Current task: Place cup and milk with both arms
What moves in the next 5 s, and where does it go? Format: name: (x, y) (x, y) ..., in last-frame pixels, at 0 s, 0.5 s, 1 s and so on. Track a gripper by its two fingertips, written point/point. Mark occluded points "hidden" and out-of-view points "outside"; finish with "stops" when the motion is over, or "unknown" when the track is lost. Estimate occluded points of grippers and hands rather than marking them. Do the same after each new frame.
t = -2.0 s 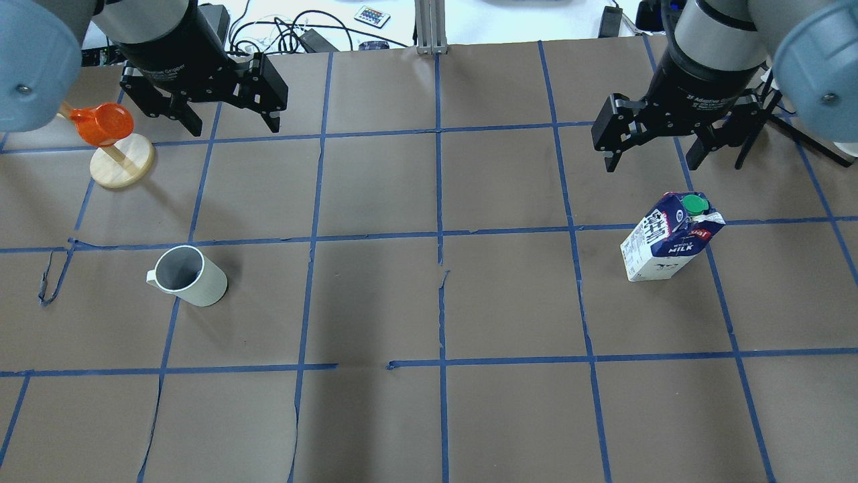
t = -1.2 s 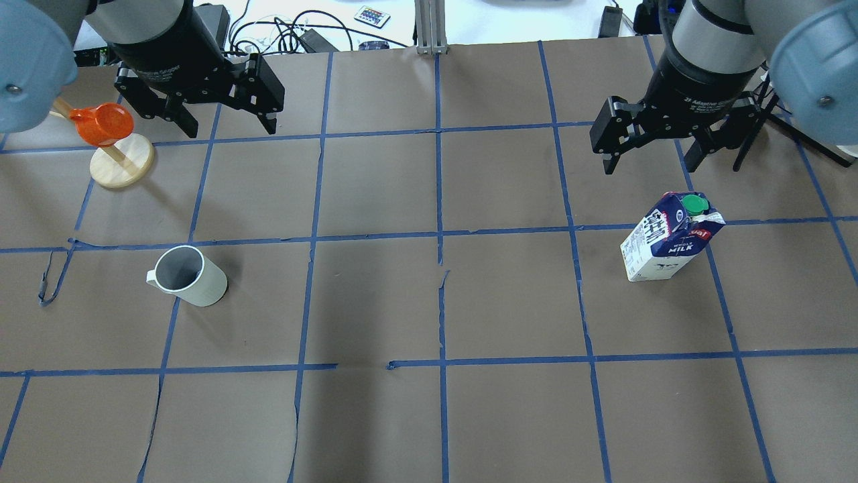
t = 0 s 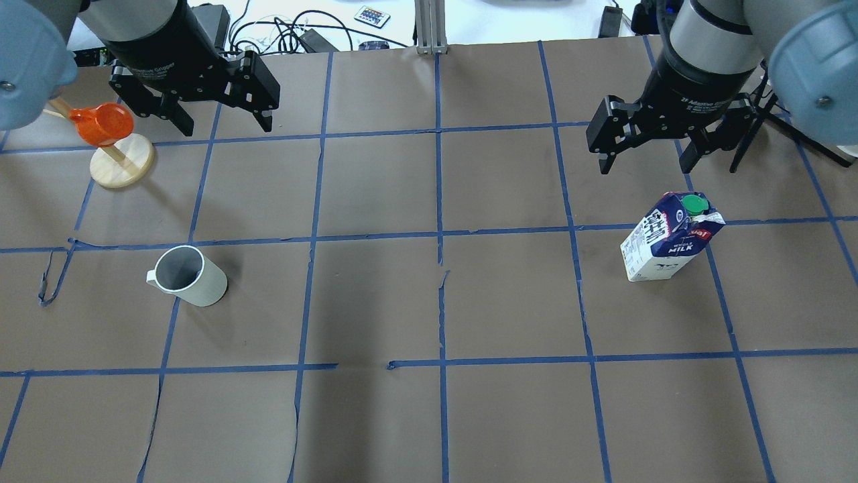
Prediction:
robot's left gripper: (195, 131)/(267, 126) (194, 129)/(266, 124) (193, 128)/(265, 123) (192, 128)/(264, 123) (192, 127)/(264, 122) (190, 134)/(262, 129) (150, 188)/(215, 182) (147, 227)/(202, 227) (172, 262)/(219, 261) (183, 271)/(220, 267) (202, 269)/(205, 269)
robot's right gripper: (607, 168)/(681, 167) (609, 170)/(682, 169) (604, 166)/(675, 166) (601, 165)/(671, 165) (603, 180)/(673, 179) (611, 182)/(681, 182) (641, 178)/(716, 175) (695, 176)/(774, 173) (704, 181)/(775, 180) (691, 197)/(757, 194) (674, 202)/(737, 201)

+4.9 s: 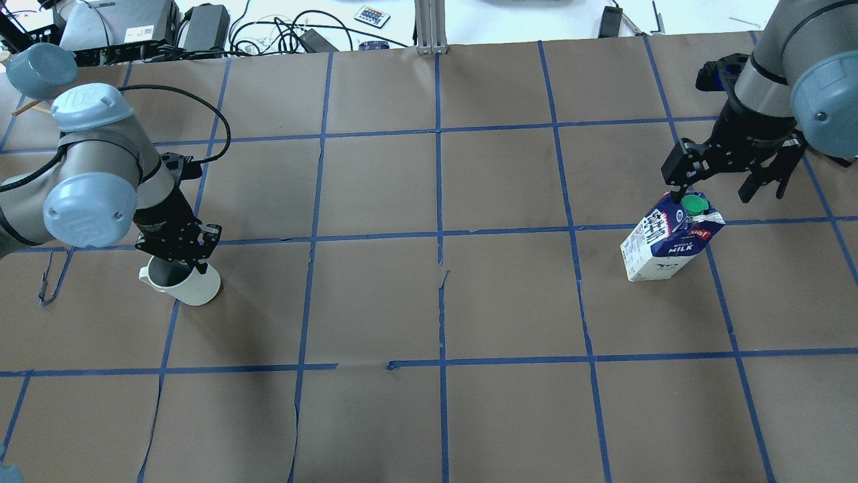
white mug: (184, 276) (224, 258) (304, 249) (401, 243) (437, 242) stops
blue and white milk carton: (669, 237) (669, 237) (669, 237) (669, 237) (672, 237) (677, 233) (677, 213) (641, 197) (568, 200) (523, 208) (502, 213)
robot's left gripper: (201, 270)/(205, 270) (237, 252)/(240, 251) (343, 237)/(345, 236) (432, 227)/(435, 226) (465, 230)/(468, 229) (459, 227)/(476, 219) (397, 194)/(448, 175) (275, 166)/(338, 152) (205, 199)/(276, 189) (170, 178)/(239, 175) (167, 155)/(236, 152)
robot's right gripper: (676, 201)/(740, 199) (667, 211)/(728, 210) (665, 216)/(724, 215) (669, 217)/(716, 217) (676, 217)/(708, 217) (681, 212)/(706, 212) (676, 185)/(701, 186) (635, 174)/(659, 175) (563, 175)/(586, 176) (514, 191)/(537, 192) (491, 197)/(515, 196)

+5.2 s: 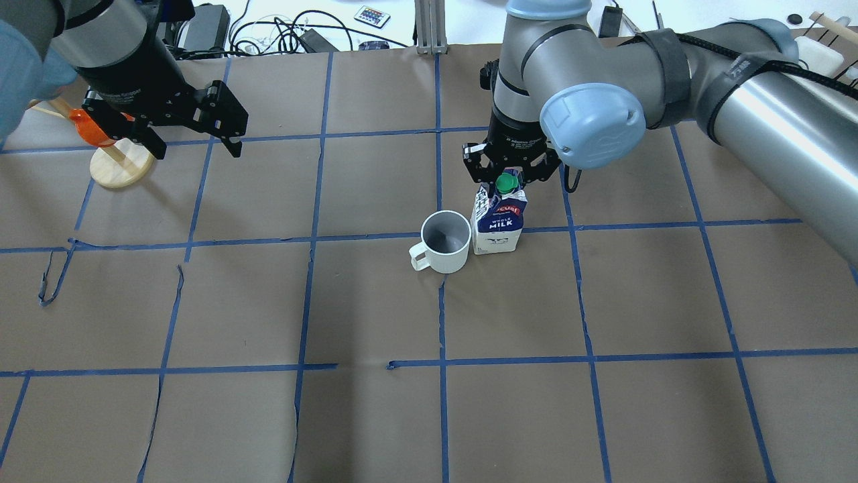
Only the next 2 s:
robot's right gripper: (488, 198)/(512, 197) (480, 182)/(535, 181) (540, 160)/(602, 165) (603, 145)/(671, 156) (599, 154)/(674, 162)

